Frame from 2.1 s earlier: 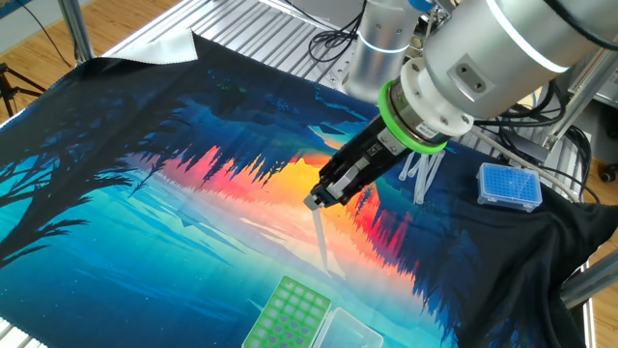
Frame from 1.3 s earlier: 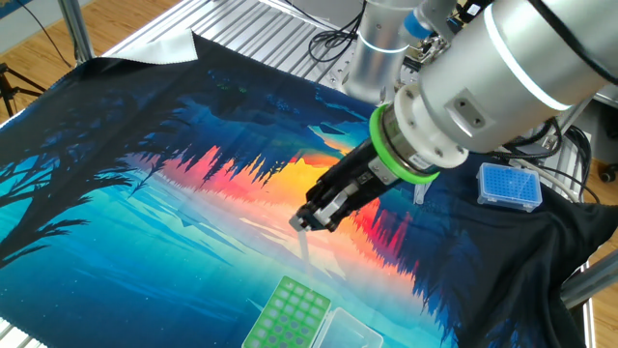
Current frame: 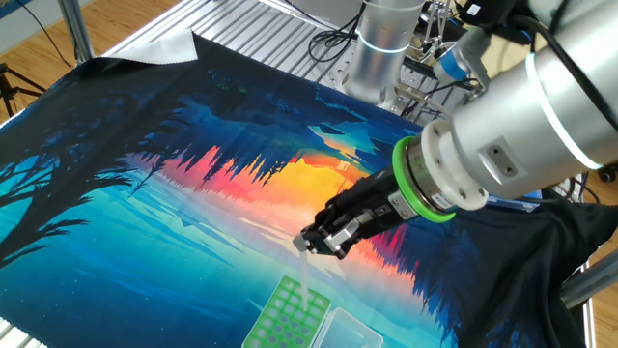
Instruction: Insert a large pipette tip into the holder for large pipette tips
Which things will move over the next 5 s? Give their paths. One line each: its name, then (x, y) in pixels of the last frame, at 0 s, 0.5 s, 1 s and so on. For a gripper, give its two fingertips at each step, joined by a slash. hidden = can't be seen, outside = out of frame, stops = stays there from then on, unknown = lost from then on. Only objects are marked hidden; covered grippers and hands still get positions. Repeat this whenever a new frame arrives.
large translucent pipette tip: (304, 276) (303, 274) (303, 274) (305, 273) (306, 272) (308, 271) (308, 270) (305, 267) (298, 264) stops
gripper: (299, 239)/(303, 234) (300, 236)/(304, 232) (300, 236)/(304, 231) (306, 236)/(309, 231) (306, 236)/(309, 231) (301, 230)/(305, 225) (298, 232)/(303, 228) (293, 228)/(297, 223) (290, 224)/(295, 220) stops

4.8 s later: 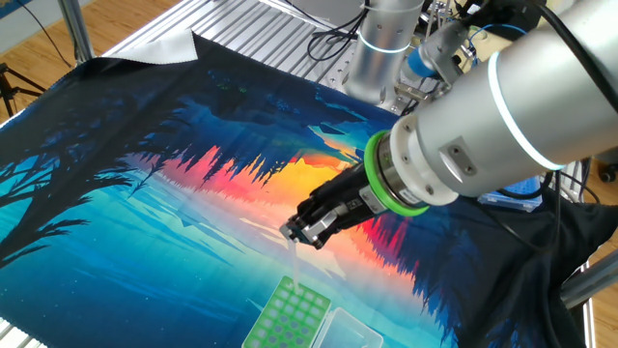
gripper: (288, 223)/(293, 219) (288, 221)/(292, 217) (289, 223)/(293, 219) (287, 220)/(292, 216) (289, 218)/(293, 214) (291, 223)/(295, 218) (295, 227)/(299, 223) (294, 233)/(298, 229) (294, 236)/(298, 232) (289, 237)/(293, 232) (286, 237)/(291, 233)

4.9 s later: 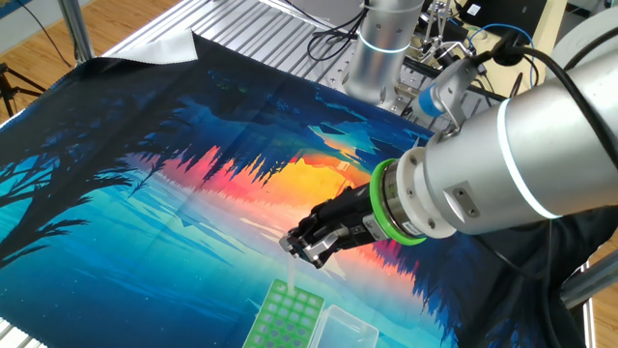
large translucent pipette tip: (291, 272) (289, 275) (288, 279) (286, 283) (285, 286) (284, 288) stops
gripper: (287, 235)/(291, 231) (286, 239)/(291, 235) (287, 246)/(291, 242) (284, 251)/(288, 247) (283, 254)/(287, 250) (283, 255)/(287, 251) (279, 258)/(292, 245) (275, 264)/(296, 243) stops

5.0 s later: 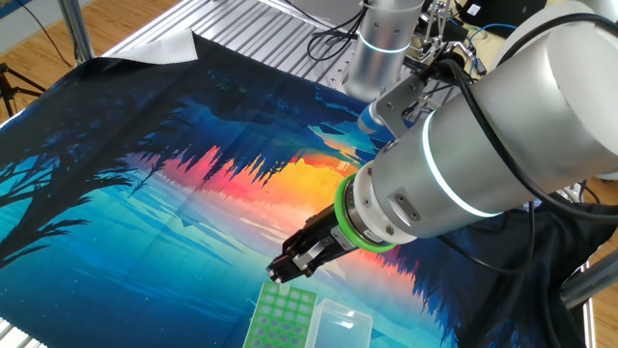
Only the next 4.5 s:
gripper: (275, 263)/(296, 242) (276, 263)/(295, 242) (281, 265)/(294, 245) (285, 276)/(294, 253) (290, 276)/(295, 252) (292, 280)/(294, 256) (295, 281)/(295, 256) (300, 284)/(296, 259) stops

